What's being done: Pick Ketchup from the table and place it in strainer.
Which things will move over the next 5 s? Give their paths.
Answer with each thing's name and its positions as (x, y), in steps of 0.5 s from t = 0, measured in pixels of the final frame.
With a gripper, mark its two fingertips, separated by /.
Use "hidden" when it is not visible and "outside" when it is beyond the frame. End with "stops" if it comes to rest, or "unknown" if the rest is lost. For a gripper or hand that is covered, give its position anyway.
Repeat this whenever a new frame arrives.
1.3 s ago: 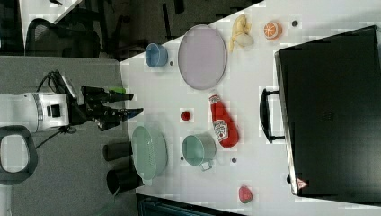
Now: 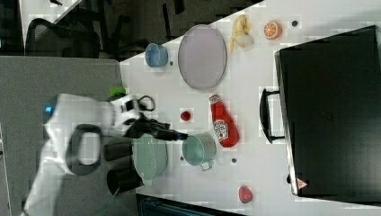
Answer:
red ketchup bottle: (224, 123) (224, 123) (224, 123) (223, 122) (209, 121) (189, 121) (142, 122) (119, 137) (131, 145) (143, 154) (149, 158)
black robot gripper: (172, 126)/(188, 137) (191, 122)/(203, 126) (206, 121)/(217, 121) (217, 124)/(229, 125) (209, 125)/(220, 126) (189, 125)/(200, 126) (142, 129)/(153, 129) (119, 145)/(128, 144) (120, 145)/(130, 148) (120, 146)/(132, 151) (123, 132)/(136, 146)

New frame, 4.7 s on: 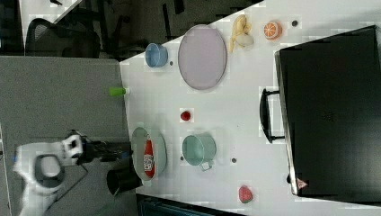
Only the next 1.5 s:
black robot gripper: (121, 147)/(133, 153) (125, 120)/(139, 140) (131, 113)/(144, 141) (138, 121)/(148, 150)

